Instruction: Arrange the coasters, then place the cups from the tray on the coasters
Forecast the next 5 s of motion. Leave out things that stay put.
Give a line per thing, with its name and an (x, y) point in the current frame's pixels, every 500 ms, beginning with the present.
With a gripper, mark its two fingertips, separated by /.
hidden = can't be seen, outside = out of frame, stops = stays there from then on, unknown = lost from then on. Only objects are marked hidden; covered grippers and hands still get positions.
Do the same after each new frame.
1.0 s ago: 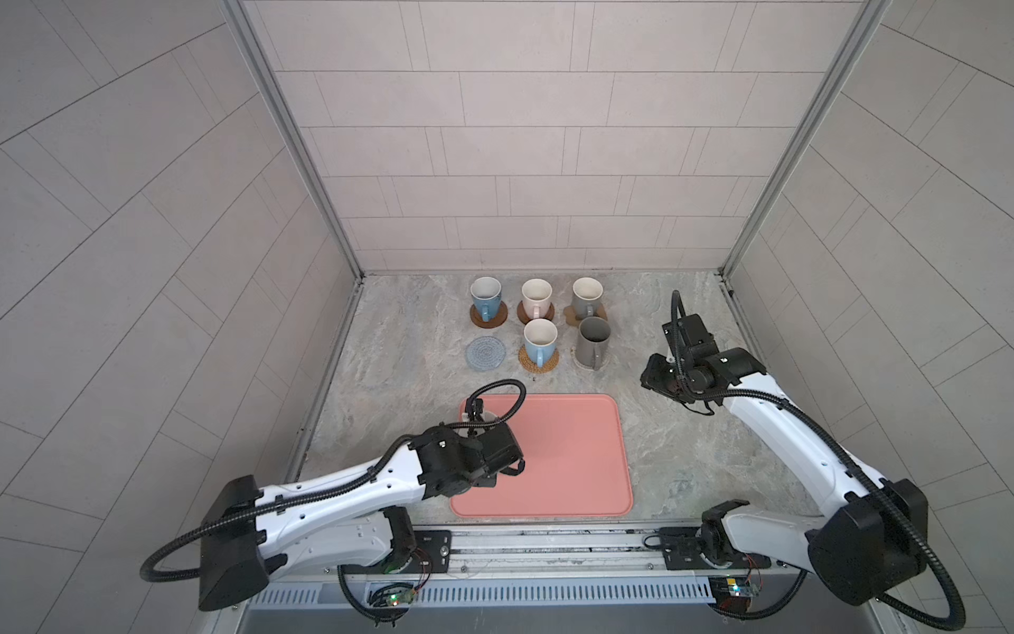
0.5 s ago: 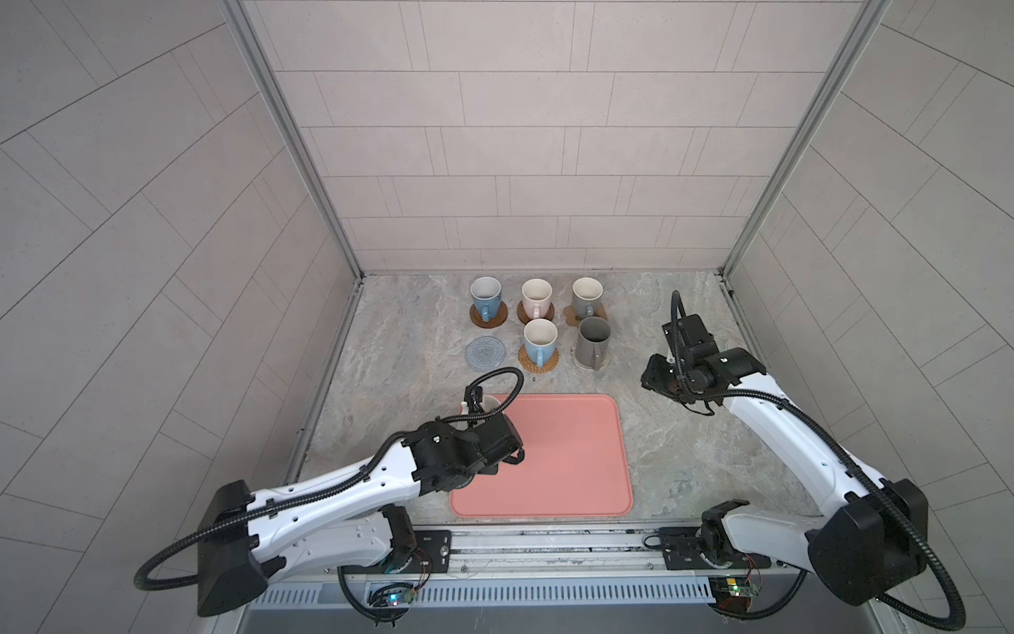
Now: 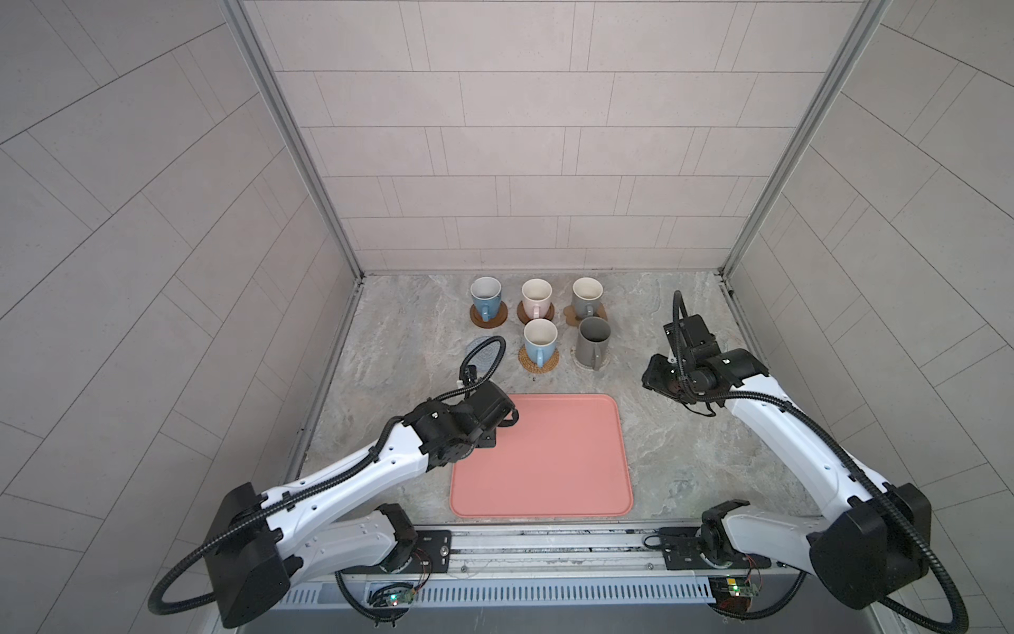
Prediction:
left gripper: (488, 409)/(488, 418) (488, 382)/(488, 391) (488, 360)/(488, 370) (489, 345)/(489, 355) (491, 338)/(491, 347) stops

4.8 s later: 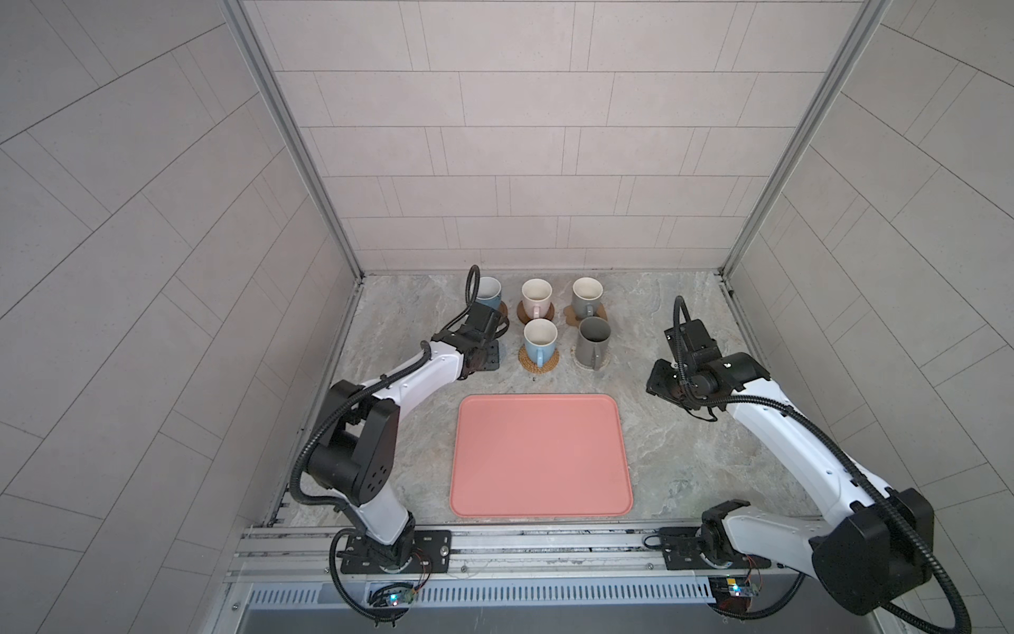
left gripper: (490, 334)/(490, 347) (477, 332)/(480, 349) (463, 336)/(471, 355) (440, 341)/(457, 360) (409, 371)/(441, 370) stops
right gripper: (651, 379)/(659, 387) (651, 379)/(659, 387) (650, 377)/(659, 385) (647, 371)/(666, 380) (658, 372)/(697, 379) (664, 365)/(709, 374) (668, 360)/(712, 371) (664, 360)/(709, 370) (660, 362)/(704, 370) stops

